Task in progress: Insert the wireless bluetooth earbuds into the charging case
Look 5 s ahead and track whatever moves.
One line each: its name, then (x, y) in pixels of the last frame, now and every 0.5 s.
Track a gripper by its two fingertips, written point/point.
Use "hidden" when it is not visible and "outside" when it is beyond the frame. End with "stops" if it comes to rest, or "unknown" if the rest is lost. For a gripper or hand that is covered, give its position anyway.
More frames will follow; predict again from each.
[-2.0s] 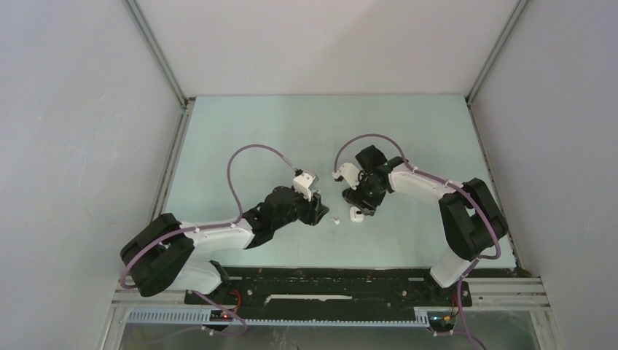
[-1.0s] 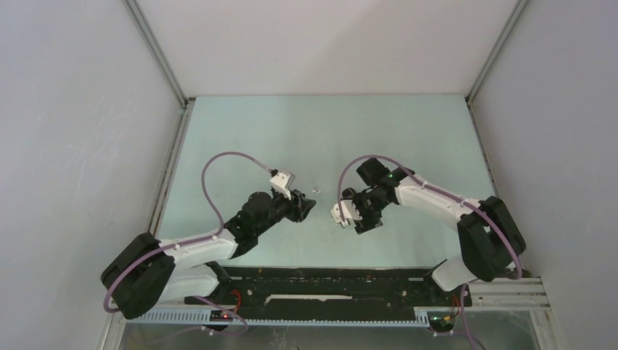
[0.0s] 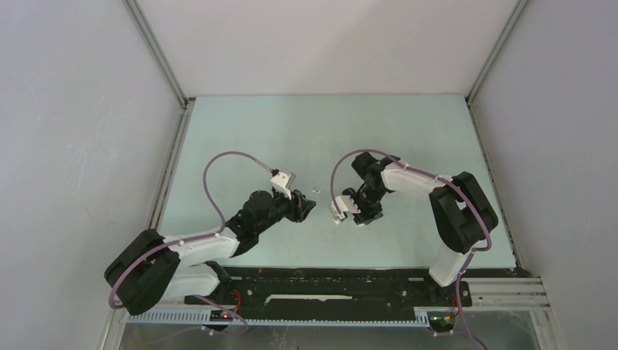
white charging case: (359, 219) hidden hidden hidden hidden (345, 226) (347, 235) stops
robot's left gripper: (305, 197)/(315, 202) (335, 202)/(339, 205) (350, 203)/(354, 203) (355, 207)/(359, 207) (360, 208)/(362, 208) (344, 226)/(345, 230) (345, 236)/(346, 241) (350, 238)/(350, 243) (350, 232)/(352, 242) (354, 233)/(355, 242) (355, 235)/(357, 244)
robot's right gripper: (365, 222)/(358, 212) (359, 210)/(358, 196) (362, 209)/(362, 195) (361, 211)/(361, 196) (360, 213)/(361, 198) (366, 219)/(367, 198) (361, 242)/(359, 229) (355, 242)/(354, 233) (355, 238)/(354, 235) stops

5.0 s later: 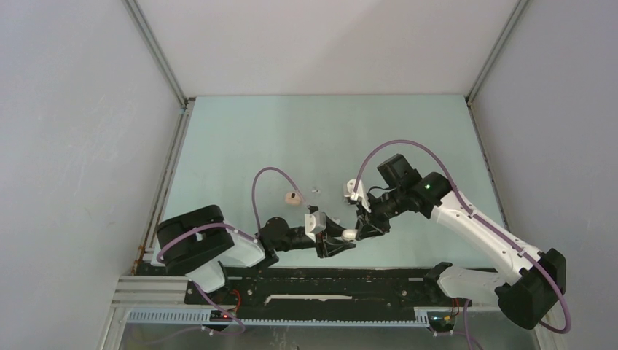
white charging case: (350, 235) (351, 235) (349, 232) (331, 219) (307, 210) (298, 211) (297, 213) (297, 213) (297, 214) (299, 215) (308, 218)
robot's left gripper: (355, 235)/(357, 244) (356, 238)/(357, 243) (356, 239)/(357, 244) (337, 219)/(338, 224) (313, 213)/(315, 218) (303, 215)/(306, 219) (303, 217)/(306, 221) (303, 217)/(306, 221) (303, 218)/(306, 222) (304, 219)/(307, 223) (310, 222)/(313, 226)
robot's right gripper: (356, 235)/(356, 232) (357, 237)/(356, 230) (358, 226)/(358, 217) (368, 202)/(369, 196) (345, 189)/(347, 184) (321, 193)/(326, 188) (315, 193)/(321, 187) (313, 194)/(319, 188) (315, 193)/(319, 189) (321, 191)/(323, 189) (353, 170)/(354, 166)

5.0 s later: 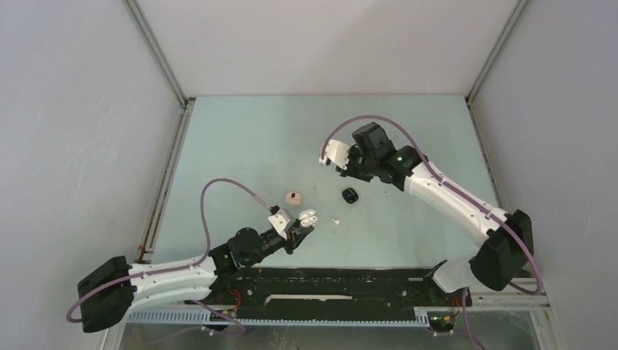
white charging case: (308, 219) (314, 208) (320, 206) hidden hidden (325, 212) stops
robot's left gripper: (310, 222)/(313, 226) (317, 210)/(320, 214) (323, 210)/(326, 214) (322, 209)/(326, 214) (325, 210)/(329, 215) (330, 217)/(332, 222) (329, 211)/(333, 216) (329, 211)/(332, 215) (328, 209)/(332, 213) (330, 211)/(333, 216) (331, 214)/(334, 219)
robot's right gripper: (353, 170)/(354, 166) (358, 174)/(358, 170) (354, 187)/(352, 184) (344, 205)/(343, 201) (339, 201)/(338, 197) (343, 204)/(341, 201) (342, 209)/(340, 208) (333, 203)/(331, 201) (334, 201)/(332, 200) (330, 206)/(328, 205) (328, 209)/(326, 208)

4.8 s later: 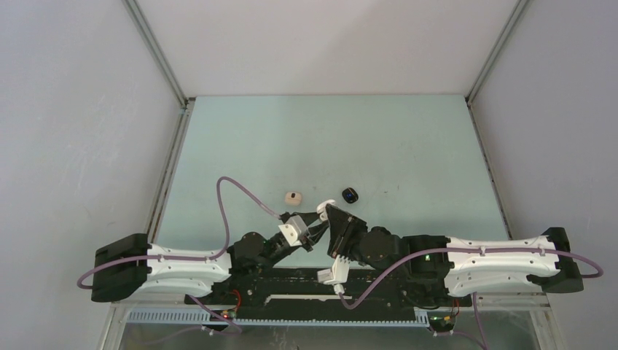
first white earbud: hidden hidden hidden (340, 218) (336, 213) (332, 211) (331, 212) (329, 211) (329, 211) (331, 212) (333, 216)
robot's right gripper: (328, 208)/(326, 207) (328, 211)/(326, 210) (344, 215)/(344, 213) (342, 218)/(341, 216) (339, 211)/(338, 209) (338, 208)/(336, 207) (336, 208)/(334, 208) (335, 209)/(333, 208) (335, 209)/(333, 209) (335, 212)/(332, 212) (337, 214)/(327, 214)

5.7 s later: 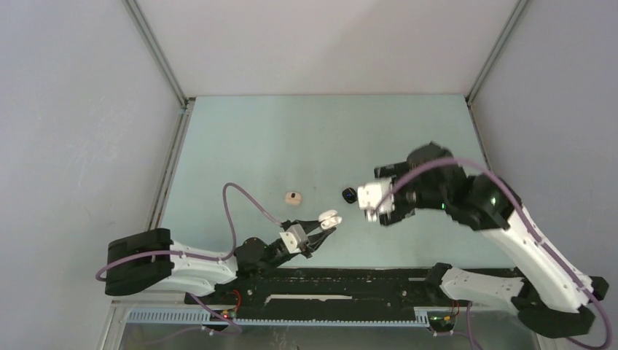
white charging case: (330, 219) (337, 229) (339, 233) (338, 235) hidden hidden hidden (343, 232) stops
first white earbud: (336, 220) (341, 230) hidden hidden hidden hidden hidden (347, 234) (345, 234) hidden hidden
robot's left gripper: (332, 221)/(335, 226) (339, 233)/(342, 238) (346, 236)/(348, 242) (347, 238)/(348, 244) (347, 237)/(349, 243) (347, 236)/(348, 241) stops
robot's right gripper: (383, 201)/(379, 175) (373, 227)/(369, 215) (362, 239)/(357, 232) (359, 238)/(355, 232) (356, 238)/(352, 231) (351, 237)/(344, 222) (348, 236)/(340, 218) (355, 225)/(351, 213) (357, 239)/(353, 227) (354, 241)/(349, 227) (353, 243)/(347, 229)

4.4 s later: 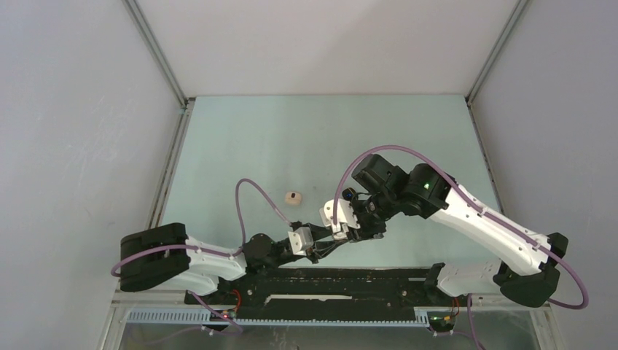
white charging case: (340, 232) (338, 232) (341, 230) (322, 212) (306, 209) (296, 208) (297, 208) (297, 209) (298, 209) (300, 211) (301, 215)
first white earbud: hidden hidden hidden (327, 213) (312, 210) (302, 208) (303, 208) (303, 209) (304, 209) (305, 212) (306, 216)
robot's left gripper: (346, 232)/(348, 238) (346, 232)/(348, 237) (346, 231)/(348, 237) (329, 216)/(331, 221) (302, 208)/(305, 213) (303, 211)/(307, 216) stops
robot's right gripper: (354, 241)/(349, 228) (353, 243)/(347, 229) (355, 236)/(350, 222) (370, 210)/(370, 202) (344, 224)/(343, 215) (338, 225)/(335, 216) (333, 227)/(330, 220) (334, 225)/(331, 216) (340, 228)/(336, 218) (336, 226)/(334, 221) (342, 226)/(341, 223)

